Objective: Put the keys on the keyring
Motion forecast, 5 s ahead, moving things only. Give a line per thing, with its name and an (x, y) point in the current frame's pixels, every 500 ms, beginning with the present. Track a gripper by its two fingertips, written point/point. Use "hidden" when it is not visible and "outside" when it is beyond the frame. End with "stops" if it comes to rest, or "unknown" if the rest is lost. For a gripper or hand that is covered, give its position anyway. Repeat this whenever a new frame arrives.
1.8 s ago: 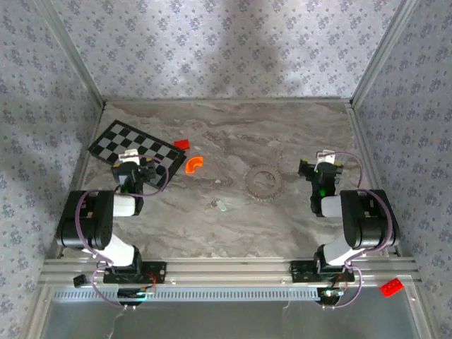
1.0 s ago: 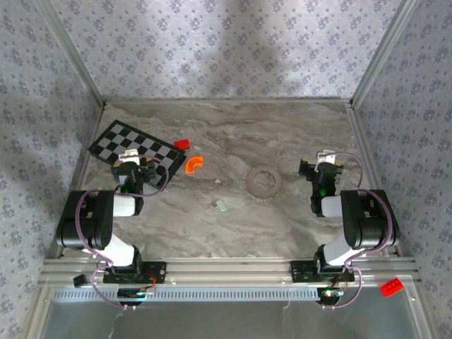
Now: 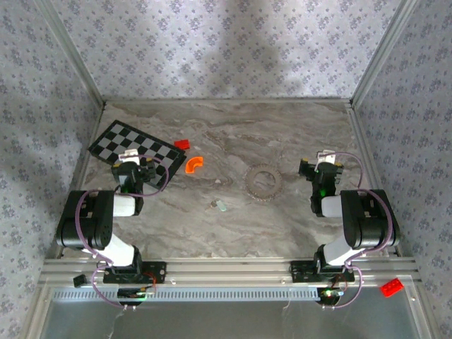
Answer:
robot's left gripper: (121, 165)/(146, 160) (122, 165)/(146, 161) (121, 161)/(147, 157) (136, 167)/(161, 163) (165, 179)/(186, 178) (190, 188)/(207, 190) (228, 188)/(238, 190) (245, 184)/(252, 185) (245, 189)/(251, 190) stops
robot's right gripper: (308, 160)/(333, 164) (306, 160)/(330, 162) (292, 154)/(318, 152) (274, 163)/(300, 161) (256, 183)/(280, 178) (257, 191)/(280, 188) (273, 187)/(295, 189) (277, 188)/(299, 193) (280, 187)/(300, 192) stops

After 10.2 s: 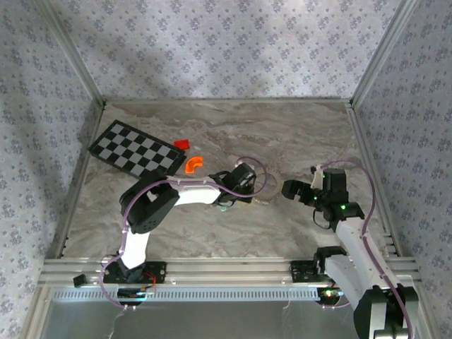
metal ring plate with keyrings: (264, 184) (264, 184) (260, 185) (251, 187) (245, 190) (240, 192) (235, 197) (232, 203) (229, 209) (232, 211) (237, 212)
robot's left gripper: (247, 191)/(250, 192) (250, 190)/(251, 190) (247, 191)/(247, 191) (246, 181)/(246, 181) (243, 179)/(243, 179) (233, 179)/(233, 180) (231, 189)/(231, 189) (232, 189)/(232, 189) (232, 195)/(232, 196) stops
robot's right gripper: (285, 186)/(305, 192) (285, 187)/(305, 192) (285, 187)/(306, 192) (278, 184)/(297, 185) (262, 193)/(271, 184) (262, 188)/(264, 183) (251, 191)/(253, 186) (244, 207)/(245, 201) (242, 210)/(243, 201) (237, 206)/(238, 196) (235, 201)/(235, 199)

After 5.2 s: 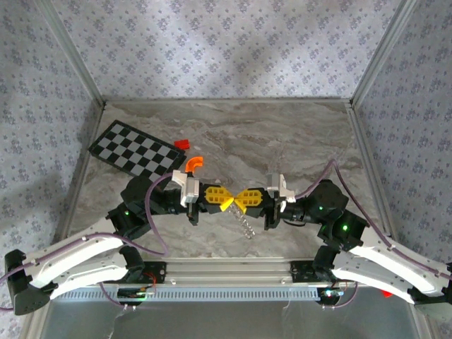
metal ring plate with keyrings: (239, 213) (241, 209) (236, 214) (240, 218) (240, 216) (234, 210) (234, 210) (236, 214) (233, 213) (226, 208) (217, 208)
robot's left gripper: (233, 196)/(233, 197) (222, 188)/(224, 202) (225, 194)/(227, 205) (232, 197)/(233, 206) (235, 200)/(236, 203) (235, 200)/(235, 200) (234, 199)/(234, 199) (232, 200)/(232, 200) (231, 199)/(231, 200) (223, 199)/(223, 199) (214, 196)/(214, 196)
robot's right gripper: (235, 200)/(235, 200) (242, 197)/(242, 196) (241, 205)/(241, 205) (240, 206)/(240, 206) (241, 205)/(241, 205) (238, 209)/(240, 199) (245, 212)/(247, 202) (241, 210)/(244, 198) (241, 208)/(245, 193) (246, 201)/(259, 181) (246, 197)/(265, 179)

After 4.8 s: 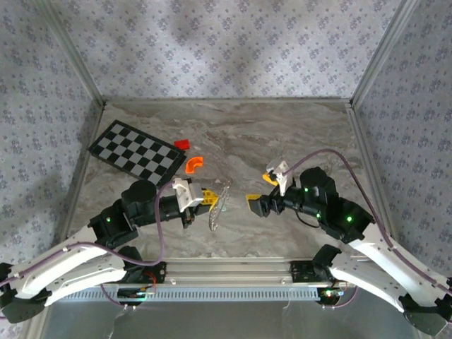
metal ring plate with keyrings: (220, 207) (211, 208) (202, 207) (202, 206) (198, 207) (193, 205) (189, 202) (195, 201) (193, 202) (188, 201) (182, 203)
robot's left gripper: (217, 197)/(217, 197) (207, 195)/(207, 195) (197, 196)/(197, 196) (194, 200)/(194, 200) (191, 195)/(191, 195) (188, 190)/(188, 190) (187, 191)/(187, 191) (186, 191)/(186, 191) (184, 191)/(184, 191) (181, 192)/(181, 192) (179, 195)/(179, 195)
robot's right gripper: (247, 196)/(263, 178) (246, 197)/(267, 182) (239, 199)/(257, 188) (224, 188)/(236, 182) (214, 186)/(223, 180) (212, 197)/(219, 191) (210, 203)/(216, 197) (213, 205)/(217, 200) (216, 206)/(219, 202) (221, 212)/(225, 208) (217, 208)/(224, 190)

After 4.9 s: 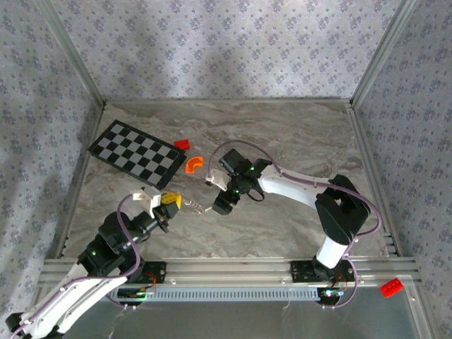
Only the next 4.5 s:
key with green tag: (218, 206) (218, 206) (218, 206) (218, 206) (219, 206) (225, 208) (237, 212) (241, 218) (244, 220) (244, 220)
robot's right gripper: (217, 208)/(225, 191) (220, 209)/(223, 192) (217, 209)/(218, 197) (217, 206)/(218, 197) (219, 206)/(219, 201) (224, 202)/(224, 202) (239, 210)/(239, 210) (245, 214)/(245, 214) (244, 215)/(252, 211) (247, 210)/(256, 206)

